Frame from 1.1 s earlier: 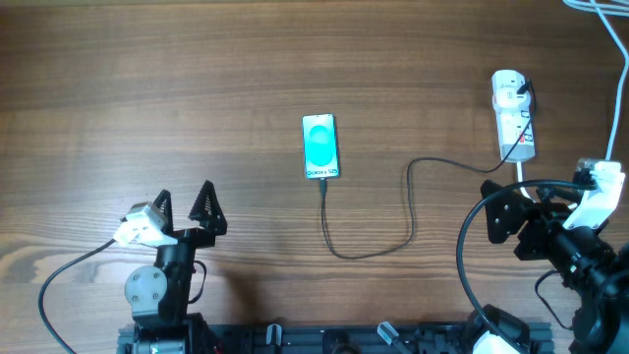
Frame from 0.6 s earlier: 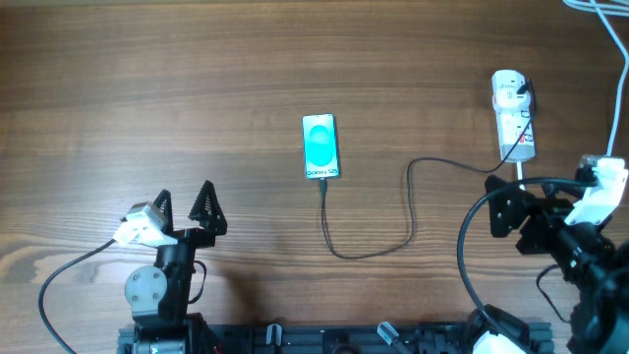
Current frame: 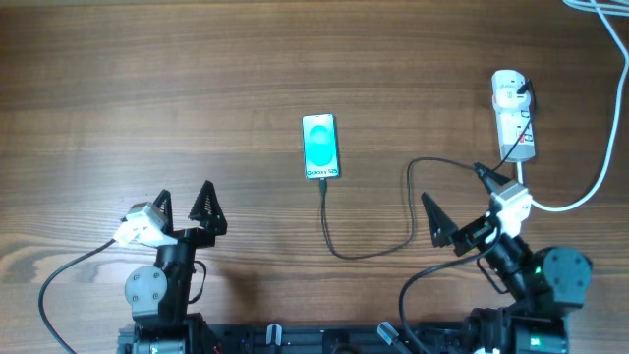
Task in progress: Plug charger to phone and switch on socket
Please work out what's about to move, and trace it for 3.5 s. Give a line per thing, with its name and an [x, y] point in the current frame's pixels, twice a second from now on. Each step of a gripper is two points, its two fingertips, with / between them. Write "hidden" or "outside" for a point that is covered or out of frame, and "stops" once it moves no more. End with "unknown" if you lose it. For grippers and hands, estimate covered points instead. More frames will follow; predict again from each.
robot's right gripper: [425, 194]/[474, 165] [427, 197]/[476, 176] [436, 190]/[484, 177] stops

